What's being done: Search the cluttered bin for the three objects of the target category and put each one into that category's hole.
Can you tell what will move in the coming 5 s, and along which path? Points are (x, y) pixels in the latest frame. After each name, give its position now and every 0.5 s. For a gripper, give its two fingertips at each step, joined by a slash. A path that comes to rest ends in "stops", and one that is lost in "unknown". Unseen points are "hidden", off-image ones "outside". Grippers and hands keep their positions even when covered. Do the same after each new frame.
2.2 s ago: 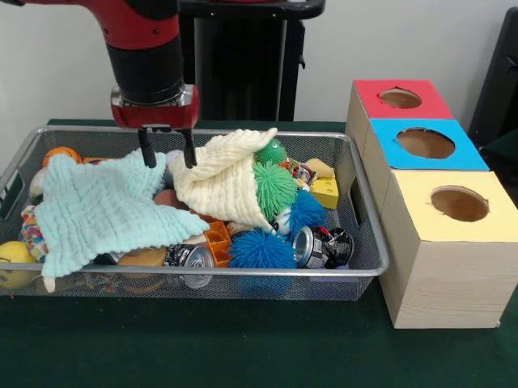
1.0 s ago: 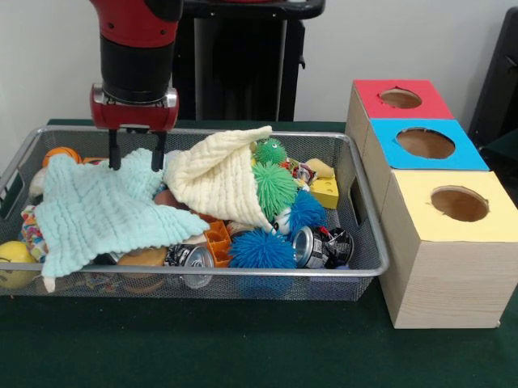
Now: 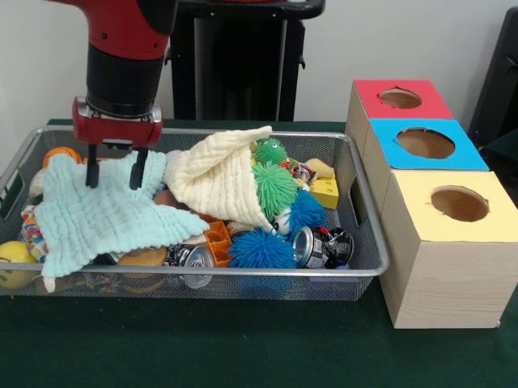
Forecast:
light blue cloth: (109, 210) (110, 211) (114, 213) (125, 216) (171, 202) (224, 181) (272, 170) (293, 160) (300, 170) stops
cream cloth: (220, 176) (220, 176) (220, 176) (221, 176) (226, 177) (231, 179) stops
gripper: (125, 187)/(93, 187) (132, 204)/(103, 205) (109, 207)/(109, 207) (127, 205)/(127, 205) (200, 182)/(200, 182) (264, 158)/(264, 158) (311, 136)/(311, 136) (342, 122)/(328, 129) (352, 121)/(325, 135) (320, 112)/(291, 124) (276, 79)/(245, 89)

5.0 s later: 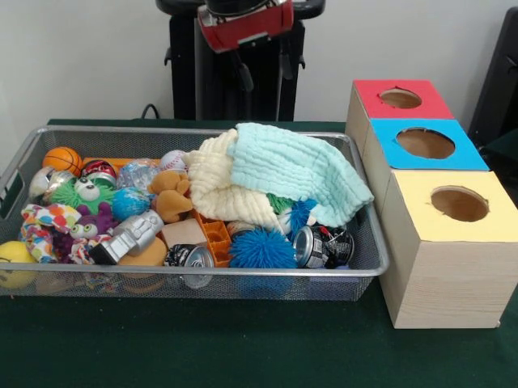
gripper: (276, 79)/(246, 88) (228, 106)/(196, 111) (228, 154)/(200, 156) (221, 155)/(196, 156) (181, 147)/(154, 146) (139, 137)/(111, 133) (117, 137)/(89, 132) (97, 153)/(67, 150) (121, 162)/(92, 161) (166, 144)/(139, 144) (177, 146)/(151, 147)

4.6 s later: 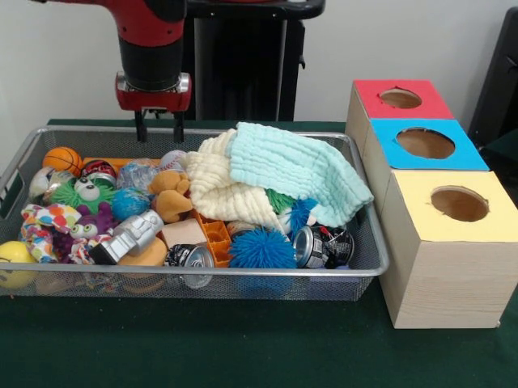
crushed clear plastic bottle: (139, 176) (139, 176) (138, 177) (137, 178) (138, 178) (138, 179) (137, 179) (136, 179) (134, 178) (129, 178) (127, 178)
crushed black and red can: (99, 174) (99, 174) (99, 174) (99, 174) (99, 174) (99, 174) (98, 173) (95, 172) (92, 171) (89, 171) (86, 170)
gripper: (170, 142)/(144, 142) (178, 151)/(153, 152) (185, 165)/(159, 167) (178, 166)/(153, 169) (164, 170)/(139, 172) (158, 176)/(133, 178) (163, 181)/(139, 184) (157, 183)/(133, 186) (153, 180)/(130, 183) (149, 178)/(127, 180) (145, 177)/(123, 179)

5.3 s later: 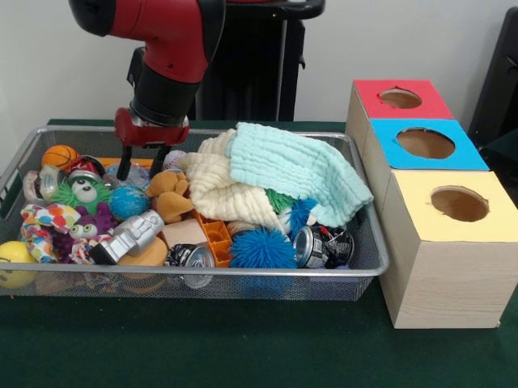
cream cloth: (231, 180) (231, 180) (231, 180) (231, 180) (231, 180) (231, 180) (231, 180) (231, 180) (231, 180) (237, 180) (243, 180)
crushed clear plastic bottle: (127, 178) (126, 179) (122, 181) (117, 182) (101, 187) (84, 189) (66, 187) (55, 187) (51, 189) (49, 193) (52, 195)
crushed black and red can: (86, 170) (86, 170) (83, 171) (82, 169) (87, 162) (89, 158) (87, 159) (95, 164) (101, 173) (117, 178) (125, 177)
crushed silver can: (44, 183) (45, 183) (46, 182) (44, 176) (41, 174) (40, 165) (42, 155) (43, 157) (46, 161) (74, 169) (86, 171)
green spiky toy with big eyes: (81, 196) (81, 196) (79, 197) (74, 198) (65, 194) (55, 191) (54, 191) (64, 195) (67, 197) (81, 200) (97, 199)
gripper: (145, 177)/(123, 179) (144, 178)/(122, 180) (140, 181)/(119, 184) (136, 185)/(116, 187) (126, 192)/(107, 194) (101, 191)/(82, 192) (80, 186)/(72, 186) (56, 181)/(56, 181) (59, 196)/(59, 196) (91, 200)/(74, 199) (132, 202)/(105, 202)

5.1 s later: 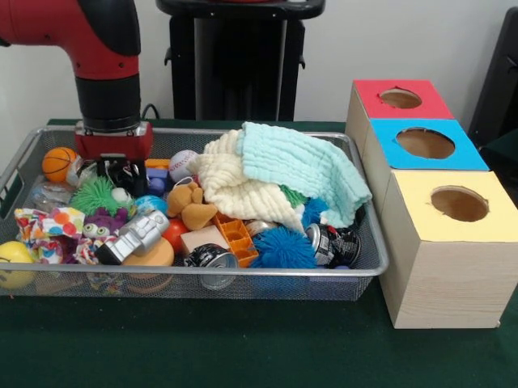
crushed black and red can: (125, 176) (146, 175) (160, 161) (131, 174) (134, 178) stops
gripper: (138, 199)/(111, 200) (163, 194)/(136, 196) (178, 174)/(151, 176) (177, 160)/(148, 163) (164, 137)/(132, 139) (146, 136)/(114, 136) (120, 163)/(89, 163) (67, 170)/(35, 171) (7, 171)/outside (39, 176)/(5, 181) (51, 175)/(18, 181)

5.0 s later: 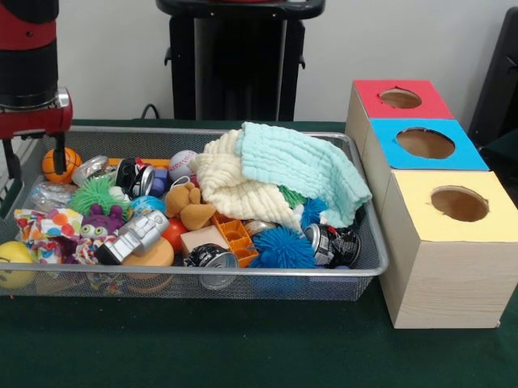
crushed silver can: (95, 172) (95, 172) (95, 172) (95, 172) (95, 172) (95, 172) (95, 172) (95, 172) (95, 172) (97, 170) (103, 162)
gripper: (50, 175)/(17, 181) (53, 175)/(21, 181) (61, 179)/(30, 185) (73, 184)/(43, 191) (73, 184)/(43, 191) (63, 187)/(33, 193) (43, 198)/(12, 204) (46, 206)/(16, 213) (61, 209)/(32, 217) (71, 195)/(43, 204) (75, 183)/(49, 193)

